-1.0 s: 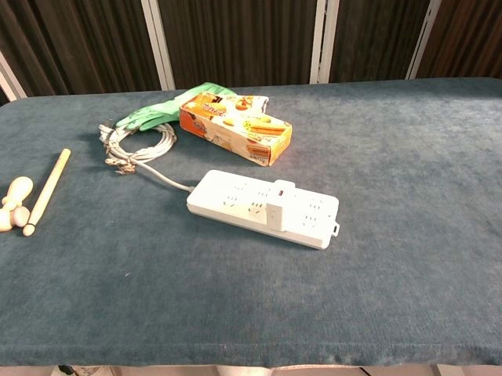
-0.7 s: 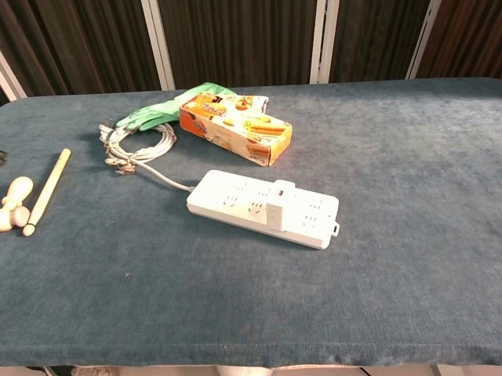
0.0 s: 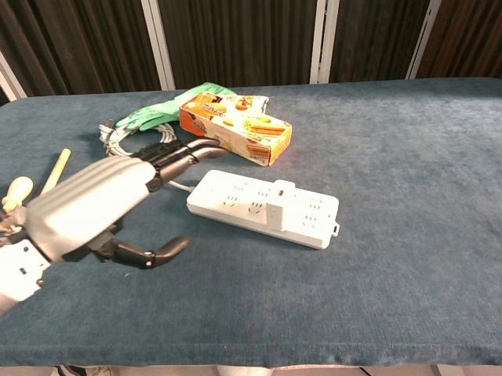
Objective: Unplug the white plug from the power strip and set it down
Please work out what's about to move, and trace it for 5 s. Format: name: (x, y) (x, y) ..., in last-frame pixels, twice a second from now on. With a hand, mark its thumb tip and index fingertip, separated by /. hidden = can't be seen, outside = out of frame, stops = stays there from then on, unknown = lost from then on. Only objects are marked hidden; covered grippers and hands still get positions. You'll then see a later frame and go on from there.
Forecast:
white plug adapter: (280, 205) (280, 205) (280, 205) (280, 203) (278, 202) (275, 200) (269, 193) (267, 193) (269, 177) (204, 123) (134, 164)
white power strip: (263, 209) (263, 209) (263, 209) (262, 208) (262, 207) (259, 205) (254, 200) (249, 199) (248, 204) stops
left robot hand: (189, 238)/(228, 151) (254, 232)/(285, 161) (286, 233)/(318, 170) (286, 233)/(314, 181) (287, 229)/(307, 190) (283, 225)/(302, 193) (278, 219)/(293, 192) (275, 218)/(288, 194) (276, 202)/(290, 177) (215, 149)/(229, 122) (145, 185)/(159, 153)
right robot hand: outside outside outside outside outside outside (340, 246)/(291, 200) (344, 232)/(288, 207) (344, 232)/(286, 217) (384, 181)/(327, 146) outside

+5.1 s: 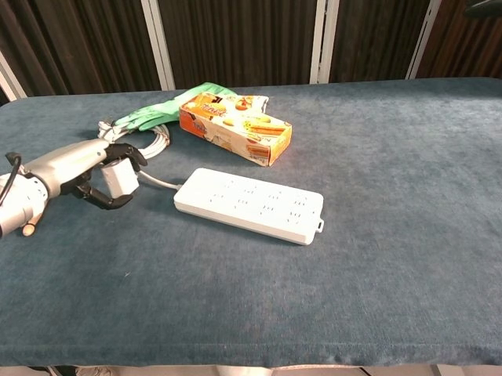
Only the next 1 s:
white plug adapter: (120, 178) (105, 193) (105, 193)
left robot hand: (131, 197)/(146, 164) (114, 195)/(133, 140) outside

